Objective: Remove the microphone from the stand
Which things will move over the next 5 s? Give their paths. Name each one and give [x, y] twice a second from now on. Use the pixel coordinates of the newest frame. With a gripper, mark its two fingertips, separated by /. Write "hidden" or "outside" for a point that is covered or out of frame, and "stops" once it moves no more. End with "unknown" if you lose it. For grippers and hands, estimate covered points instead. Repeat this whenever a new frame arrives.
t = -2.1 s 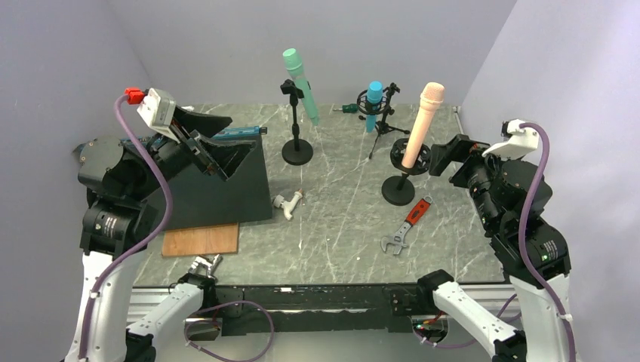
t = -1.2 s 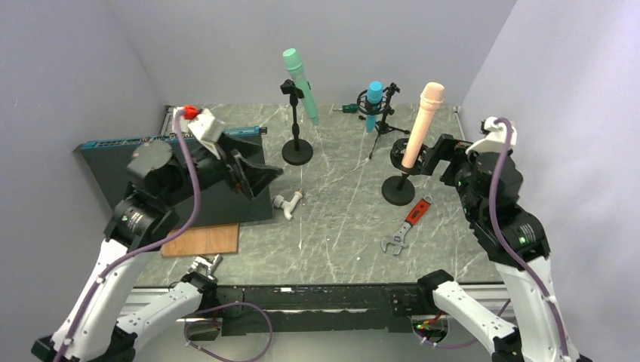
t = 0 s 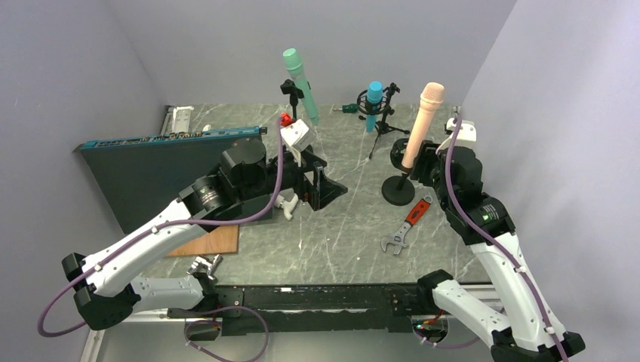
peach microphone: [422, 124] [420, 123] [422, 124] [422, 124] [422, 124] [424, 117] [417, 91] [337, 149] [309, 206] [314, 224] [314, 236]
robot's left gripper: [327, 164]/[347, 188] [352, 154]/[372, 173] [366, 152]/[385, 170] [325, 155]/[345, 176] [302, 162]/[326, 182] [298, 164]/[322, 183] [291, 164]/[316, 183] [228, 161]/[260, 170] [239, 156]/[271, 163] [241, 163]/[272, 171] [241, 167]/[271, 176]
robot's right gripper: [417, 158]/[436, 161] [414, 159]/[432, 160] [412, 153]/[444, 156] [409, 124]/[446, 129] [409, 132]/[432, 135] [411, 135]/[423, 136] [413, 97]/[427, 98] [303, 168]/[310, 166] [302, 224]/[312, 226] [310, 236]/[320, 238] [308, 243]/[318, 245]

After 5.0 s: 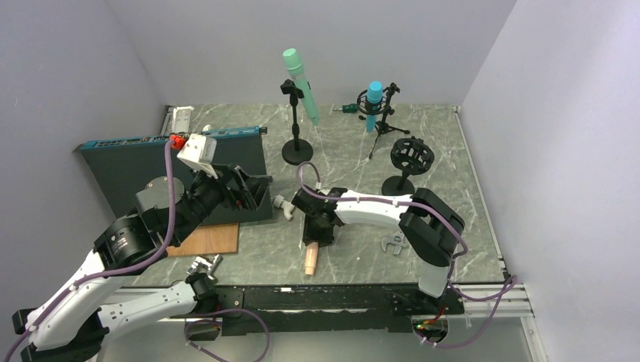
robot's left gripper: [241, 167]/[271, 176] [240, 167]/[271, 176] [250, 168]/[280, 177] [256, 168]/[286, 178] [265, 166]/[294, 179] [271, 171]/[298, 187] [271, 173]/[298, 189] [273, 174]/[299, 190] [274, 175]/[300, 191] [274, 176]/[300, 193] [279, 178]/[305, 194]
robot's right gripper: [308, 243]/[318, 245] [297, 236]/[321, 237] [309, 173]/[337, 172] [380, 134]/[412, 136] [433, 113]/[461, 128] [421, 133]/[427, 151] [419, 137]/[423, 150] [418, 141]/[421, 153] [418, 146]/[422, 158] [410, 158]/[416, 172] [414, 157]/[426, 175]

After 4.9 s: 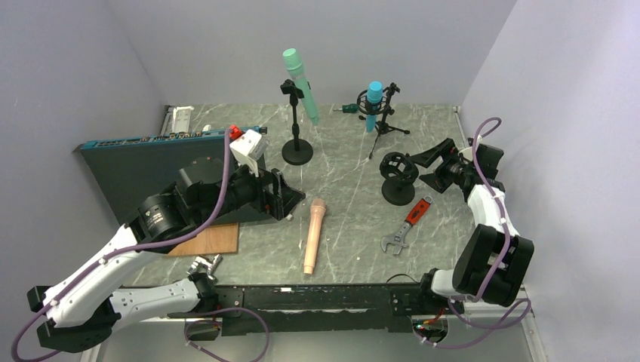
blue microphone: [373, 106] [373, 106] [373, 106] [373, 106] [373, 106] [373, 106] [373, 106] [373, 106] [371, 103] [368, 100] [361, 122]
black round-base stand with shock mount: [399, 177] [399, 177] [399, 177] [403, 173] [422, 158] [436, 147] stops
black tripod stand with shock mount: [381, 115] [381, 115] [381, 115] [381, 115] [381, 115] [381, 115] [381, 115] [381, 115] [379, 112] [378, 111] [372, 130]
robot's left gripper: [278, 177]/[304, 193] [278, 177]/[303, 194] [273, 178]/[298, 195] [272, 180]/[297, 197] [266, 182]/[292, 197] stops
robot's right gripper: [412, 158]/[421, 176] [423, 157]/[435, 177] [408, 191]/[415, 201] [386, 183]/[390, 190] [413, 157]/[415, 165] [418, 167]/[427, 187] [396, 165]/[412, 182] [391, 95]/[404, 111] [384, 88]/[390, 102] [380, 89]/[381, 93] [374, 108]/[374, 111]

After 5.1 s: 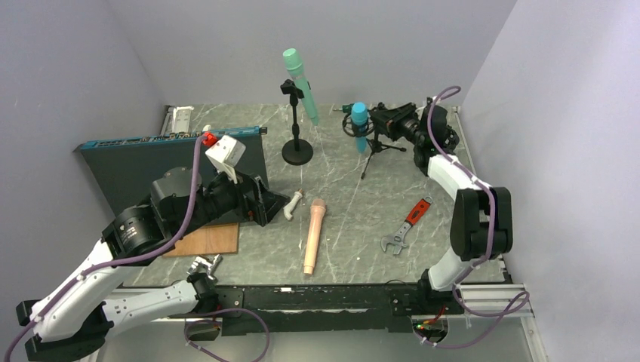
blue microphone: [360, 126] [347, 165] [348, 167] [349, 169] [348, 169] [321, 130] [292, 169] [282, 234] [289, 237] [295, 235] [299, 233]
black tripod stand with shock mount: [371, 134] [361, 171] [362, 174] [363, 175] stops
robot's left gripper: [264, 181]/[290, 196] [284, 177]/[311, 192] [320, 164]/[345, 181] [336, 158]/[360, 172] [346, 157]/[358, 163] [330, 107]/[345, 115] [267, 160]/[281, 170] [280, 215]/[292, 221] [293, 205]/[305, 209] [299, 206]/[310, 208] [296, 201]/[316, 204]
robot's right gripper: [370, 114]/[371, 117] [357, 151]/[357, 153] [359, 158]/[359, 160] [362, 158]/[362, 160] [362, 159]/[362, 161] [361, 159]/[361, 161] [360, 159]/[360, 160] [363, 159]/[363, 161] stops

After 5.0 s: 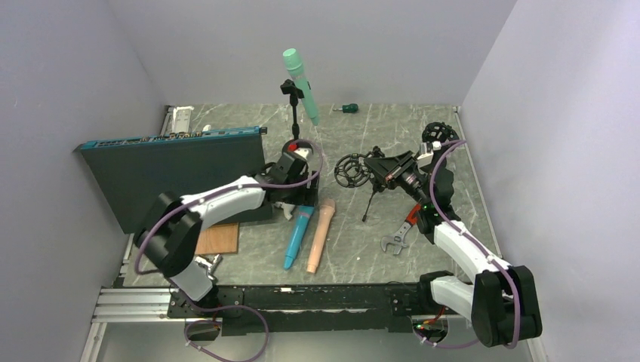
black tripod stand with shock mount: [365, 178] [358, 178] [344, 178] [340, 178] [341, 180] [345, 178] [348, 176] [346, 174] stops
robot's left gripper: [294, 198]/[316, 202] [299, 178]/[321, 188] [307, 173]/[328, 180] [303, 172]/[324, 176] [319, 180]/[337, 178] [329, 184]/[344, 182] [330, 184]/[334, 184] [322, 181]/[326, 181] [328, 185]/[338, 184] [330, 184]/[340, 183] [328, 181]/[334, 180]
robot's right gripper: [365, 160]/[365, 161] [354, 160]/[354, 162] [336, 160]/[336, 162] [336, 161]/[336, 162] [348, 164]/[351, 179] [378, 161]/[390, 173] [357, 168]/[363, 170] [353, 167]/[357, 168] stops

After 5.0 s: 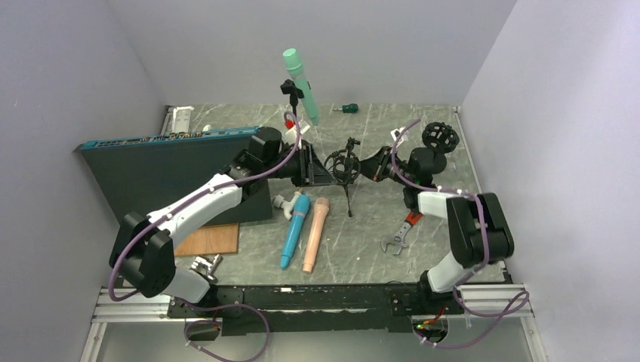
robot's right gripper: [352, 165]/[353, 165] [354, 180]/[354, 180] [354, 167]/[363, 169] [350, 161]/[352, 165] [349, 160]/[350, 161] [347, 163]/[349, 163] [346, 166]/[351, 164] [347, 172]/[358, 169] [352, 175]/[361, 178] [344, 168]/[347, 173] [344, 164]/[345, 168]

